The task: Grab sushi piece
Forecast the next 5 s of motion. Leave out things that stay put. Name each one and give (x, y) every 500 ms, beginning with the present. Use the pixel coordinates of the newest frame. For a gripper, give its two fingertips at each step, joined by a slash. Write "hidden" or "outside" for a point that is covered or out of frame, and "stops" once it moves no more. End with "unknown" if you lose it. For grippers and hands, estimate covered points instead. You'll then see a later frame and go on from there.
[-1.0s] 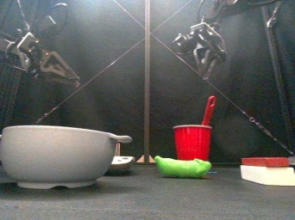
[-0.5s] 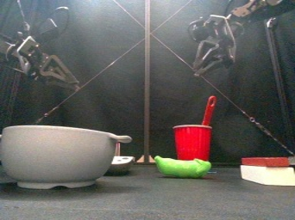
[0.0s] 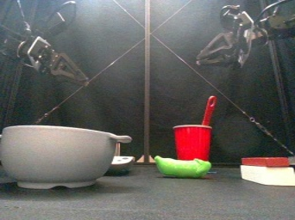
left gripper: (87, 85)/(88, 82) (104, 90)/(107, 86) (121, 96)/(125, 90) (131, 95)/(137, 89) (112, 102)/(119, 98) (113, 119)/(118, 116) (112, 126)/(120, 122) (110, 130)/(128, 123) (103, 138)/(126, 134) (99, 145)/(125, 141) (99, 148)/(126, 143)
right gripper: (196, 62)/(198, 64) (204, 60)/(205, 62) (211, 57)/(213, 60) (214, 58)/(215, 61) (213, 59)/(215, 62) (214, 61)/(216, 64) (215, 63)/(216, 66) (214, 65)/(216, 68) stops

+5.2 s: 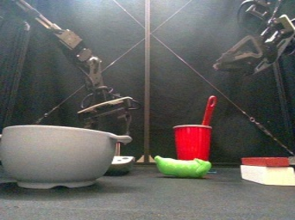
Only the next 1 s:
left gripper: (100, 148)/(127, 144) (99, 152)/(125, 148) (105, 152)/(120, 149)

